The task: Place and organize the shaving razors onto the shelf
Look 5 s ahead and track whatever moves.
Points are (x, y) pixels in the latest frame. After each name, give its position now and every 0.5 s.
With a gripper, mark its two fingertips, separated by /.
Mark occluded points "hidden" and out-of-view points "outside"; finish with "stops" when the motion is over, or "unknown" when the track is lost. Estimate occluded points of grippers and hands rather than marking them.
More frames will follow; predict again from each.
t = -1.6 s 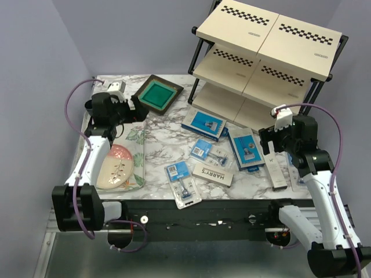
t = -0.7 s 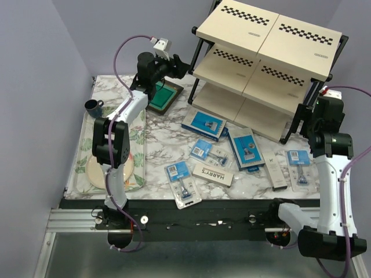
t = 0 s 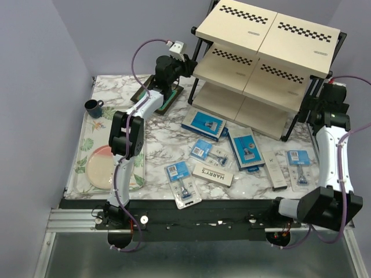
beige three-tier shelf: (259, 70) (257, 66) (256, 63) (255, 59) stops
blue razor box: (246, 149) (246, 149) (246, 149) (246, 149) (246, 149) (246, 149) (247, 149) (249, 149) (249, 148) (248, 147) (245, 140)
robot's left gripper: (194, 62)/(196, 62) (187, 64)/(188, 64) (190, 70)/(194, 71) (184, 69)/(199, 73) (165, 89)/(182, 92) (209, 140)/(220, 142) (233, 152)/(244, 152) (235, 151)/(242, 150) (237, 148)/(240, 148) (235, 147)/(238, 147) (231, 148)/(243, 144)
robot's right gripper: (306, 119)/(329, 125) (299, 106)/(320, 109) (300, 92)/(320, 96) (299, 89)/(320, 95) (274, 126)/(293, 130) (253, 144)/(268, 149) (251, 145)/(265, 152) (249, 160)/(260, 166) (247, 170)/(256, 177) (248, 169)/(250, 171) (249, 161)/(249, 161)

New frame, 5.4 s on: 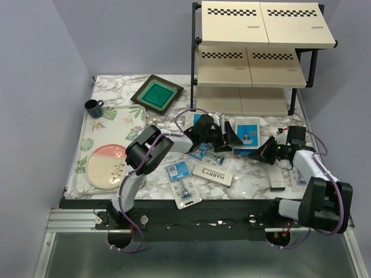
blue razor box: (247, 136) (252, 133) (259, 120) (261, 114) (269, 105) (264, 104) (263, 106) (268, 103) (266, 102) stops
blue razor box: (205, 124) (205, 124) (205, 124) (205, 124) (197, 123) stops
robot's left gripper: (232, 149)/(242, 143) (239, 145)/(245, 142) (245, 133)/(249, 132) (244, 128)/(254, 126) (234, 132)/(243, 129) (233, 134)/(243, 131) (233, 134)/(243, 131) (233, 136)/(243, 133) (235, 138)/(245, 136) stops
robot's right gripper: (249, 155)/(249, 155) (251, 154)/(251, 154) (256, 146)/(256, 146) (264, 132)/(264, 132) (270, 123)/(270, 123) (264, 120)/(264, 120) (267, 124)/(267, 124) (268, 120)/(268, 120) (267, 118)/(267, 118) (267, 118)/(267, 118) (266, 116)/(271, 121)

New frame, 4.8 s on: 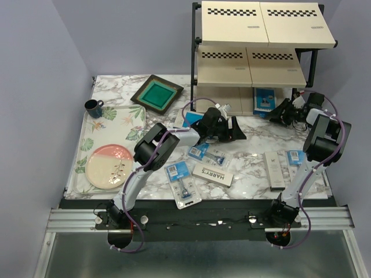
blue razor box: (194, 123) (194, 123) (194, 123) (194, 123) (194, 123) (197, 124) (197, 124) (194, 123) (196, 127) (200, 130) (201, 128)
robot's left gripper: (235, 139)/(246, 138) (235, 139)/(245, 138) (234, 141)/(244, 139) (233, 141)/(243, 141) (232, 136)/(243, 137) (190, 133)/(203, 132) (176, 141)/(189, 136) (180, 143)/(192, 137) (183, 139)/(193, 129) (192, 136)/(196, 131) (193, 133)/(197, 130)
robot's right gripper: (266, 115)/(270, 120) (269, 116)/(271, 119) (275, 118)/(275, 118) (277, 113)/(277, 113) (275, 113)/(279, 116) (235, 132)/(243, 135) (217, 134)/(224, 138) (213, 129)/(214, 130) (216, 136)/(216, 136) (213, 141)/(213, 141) (212, 138)/(215, 144)

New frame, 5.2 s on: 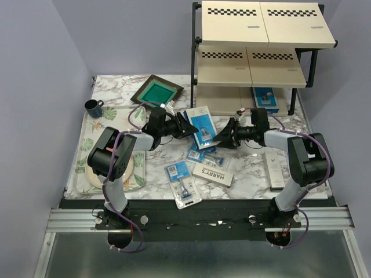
blue razor box: (202, 128) (205, 127) (203, 129) (207, 131) (215, 122) (223, 112) (220, 108) stops
robot's left gripper: (195, 132)/(198, 129) (198, 131)/(201, 129) (196, 130)/(204, 126) (182, 133)/(193, 131) (173, 140)/(185, 140) (175, 137)/(187, 139) (177, 138)/(190, 142) (194, 122)/(194, 122) (195, 121)/(195, 121) (204, 116)/(204, 116) (204, 116)/(204, 116)
robot's right gripper: (213, 139)/(217, 145) (215, 143)/(219, 149) (216, 143)/(217, 147) (224, 136)/(225, 141) (232, 126)/(232, 131) (239, 116)/(239, 121) (230, 113)/(231, 120) (228, 118)/(230, 126) (228, 119)/(230, 127) (224, 120)/(226, 127) (222, 118)/(225, 125)

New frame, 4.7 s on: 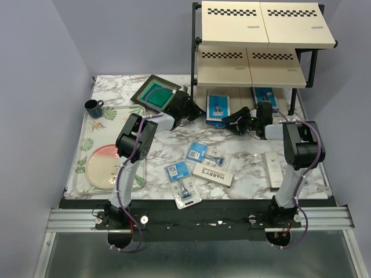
blue razor box: (218, 108) (217, 107) (217, 107) (217, 107) (217, 105) (216, 101) (216, 98) stops
robot's left gripper: (205, 113)/(205, 113) (197, 120)/(197, 120) (177, 120)/(177, 120) (162, 124)/(162, 124) (134, 125)/(134, 125) (127, 124)/(127, 124) (127, 124)/(127, 124) (132, 121)/(143, 116) (161, 129)/(175, 134) (158, 136)/(171, 140) (149, 131)/(163, 132)
robot's right gripper: (222, 120)/(225, 127) (222, 118)/(226, 126) (230, 127)/(230, 127) (220, 128)/(220, 128) (220, 120)/(220, 120) (218, 114)/(218, 114) (216, 109)/(216, 109) (220, 116)/(222, 111) (221, 171)/(224, 153) (209, 155)/(212, 147) (208, 160)/(210, 151)

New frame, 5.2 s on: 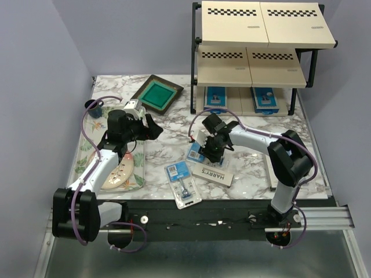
clear razor blister pack: (209, 157) (198, 108) (201, 105) (201, 107) (203, 106) (215, 91) (219, 78) (216, 76) stops
robot's left gripper: (150, 128)/(163, 129) (164, 122)/(175, 124) (188, 125)/(196, 132) (195, 123)/(201, 126) (201, 125)/(202, 126) (208, 110)/(208, 110) (214, 96)/(214, 96) (211, 93)/(211, 93) (207, 88)/(208, 86) (205, 87)/(208, 83) (192, 103)/(197, 96)
robot's right gripper: (212, 162)/(214, 154) (201, 114)/(202, 113) (200, 112)/(202, 112) (201, 114)/(203, 114) (203, 112)/(205, 112) (221, 101)/(231, 97) (233, 113)/(233, 113) (227, 112)/(227, 112) (225, 108)/(225, 108) (224, 107)/(224, 107) (220, 106)/(220, 106)

